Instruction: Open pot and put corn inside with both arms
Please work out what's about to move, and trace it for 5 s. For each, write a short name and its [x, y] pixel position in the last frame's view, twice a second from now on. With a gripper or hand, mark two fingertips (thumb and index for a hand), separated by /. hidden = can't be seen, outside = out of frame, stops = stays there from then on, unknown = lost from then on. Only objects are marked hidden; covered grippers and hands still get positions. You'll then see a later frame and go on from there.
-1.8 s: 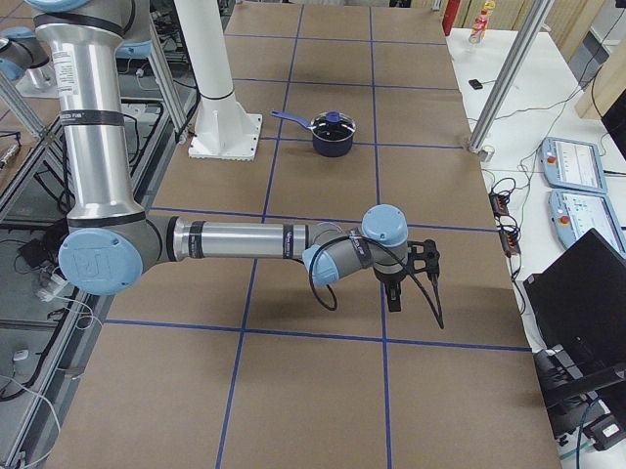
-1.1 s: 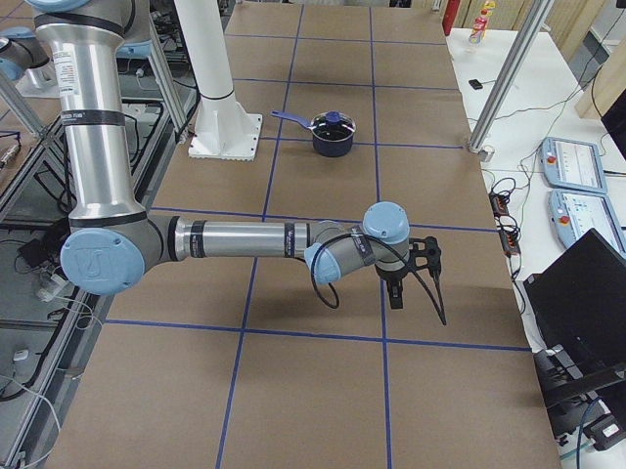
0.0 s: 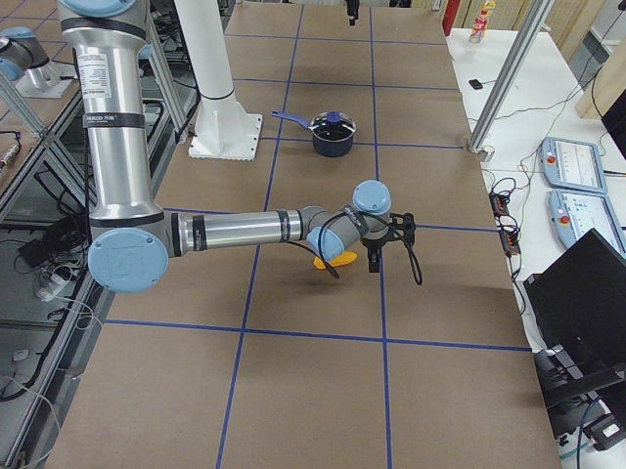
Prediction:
yellow corn cob: [335, 260] [335, 260] [335, 260] [335, 260] [335, 260] [335, 260] [343, 251] [352, 241] [359, 232] [364, 228] [365, 228]
human hand: outside outside [27, 394]/[30, 378] outside outside outside outside outside [42, 13]/[45, 8] outside outside
robot's left gripper: [354, 22]/[350, 28] [338, 44]/[336, 51] [321, 60]/[318, 69] [316, 82]/[315, 92] [318, 89]/[317, 100] [320, 95]/[320, 107] [323, 101]/[322, 113] [327, 109]/[327, 120] [331, 111]/[331, 124] [333, 114]/[334, 126] [335, 115]/[335, 127]
robot's right gripper: [373, 239]/[374, 267] [350, 237]/[351, 264] [339, 234]/[340, 260] [338, 238]/[339, 263] [337, 244]/[339, 268] [336, 254]/[338, 272] [340, 255]/[341, 265] [349, 240]/[350, 250] [363, 226]/[364, 237] stops

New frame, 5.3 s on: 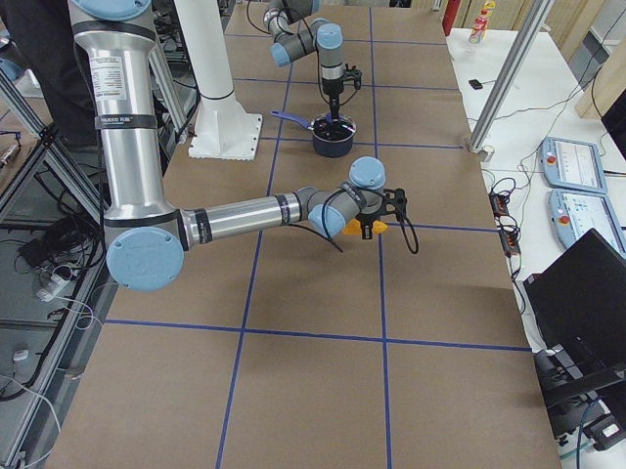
yellow corn cob: [365, 228] [366, 224] [368, 220] [365, 196] [361, 167] [342, 141] [328, 124] [323, 117] [329, 117] [334, 118] [334, 121]
glass lid with blue knob: [333, 124] [337, 118] [342, 112] [350, 92] [360, 68] [368, 57] [366, 51] [361, 48] [355, 46] [349, 44] [347, 45]
robot's left gripper: [335, 116]/[335, 127] [336, 117]/[336, 126] [342, 107]/[342, 116] [355, 77]/[353, 85] [364, 56]/[361, 64] [370, 47]/[366, 54] [372, 44]/[367, 50] [362, 41]/[358, 46] [352, 36]/[348, 41] stops
robot's right gripper: [366, 224]/[366, 235] [366, 224]/[367, 235] [368, 220]/[368, 231] [372, 194]/[371, 204] [363, 163]/[361, 173] [346, 141]/[344, 150] [329, 123]/[326, 131] [326, 115]/[323, 122] [331, 116]/[328, 124] [339, 120]/[336, 127] [343, 125]/[340, 132]

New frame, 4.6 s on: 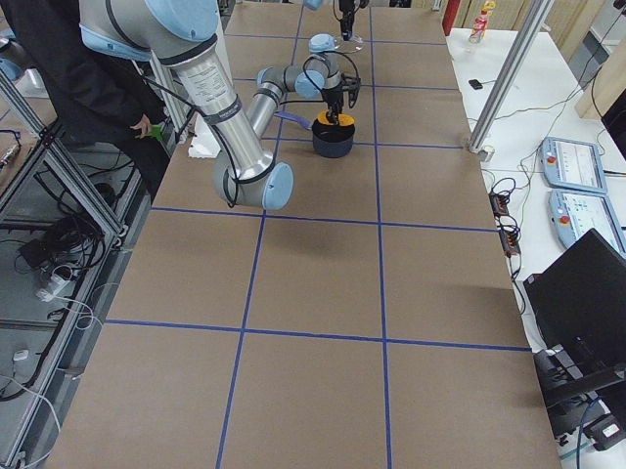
yellow corn cob: [335, 118] [334, 121] [333, 125] [333, 129] [333, 134] stops
robot's left gripper: [349, 36]/[345, 41] [349, 38]/[345, 43] [349, 39]/[345, 44] [349, 39]/[345, 44] [349, 41]/[345, 46] [349, 46]/[345, 51] [351, 46]/[346, 52] [352, 41]/[346, 48] [366, 15]/[359, 22] outside outside
robot's right gripper: [340, 121]/[338, 128] [342, 126]/[340, 133] [338, 127]/[335, 134] [334, 128]/[332, 135] [342, 118]/[338, 133] [350, 112]/[345, 129] [353, 111]/[348, 128] [367, 123]/[366, 141] [387, 175]/[393, 197] [399, 214]/[406, 241] [404, 231]/[407, 262]

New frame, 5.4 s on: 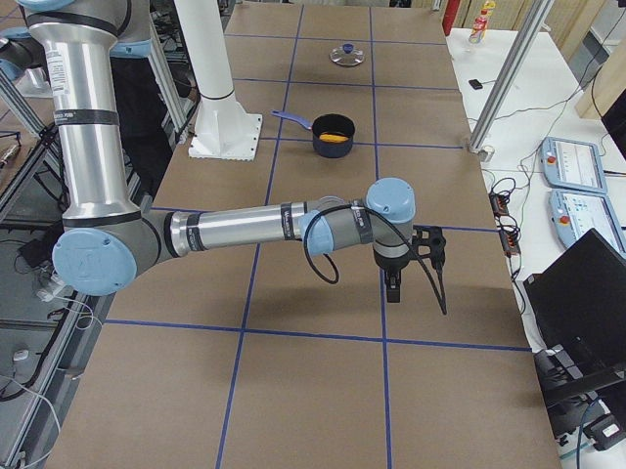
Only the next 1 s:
robot's right gripper: [392, 264]/[393, 297] [389, 282]/[388, 316] [388, 285]/[386, 319]

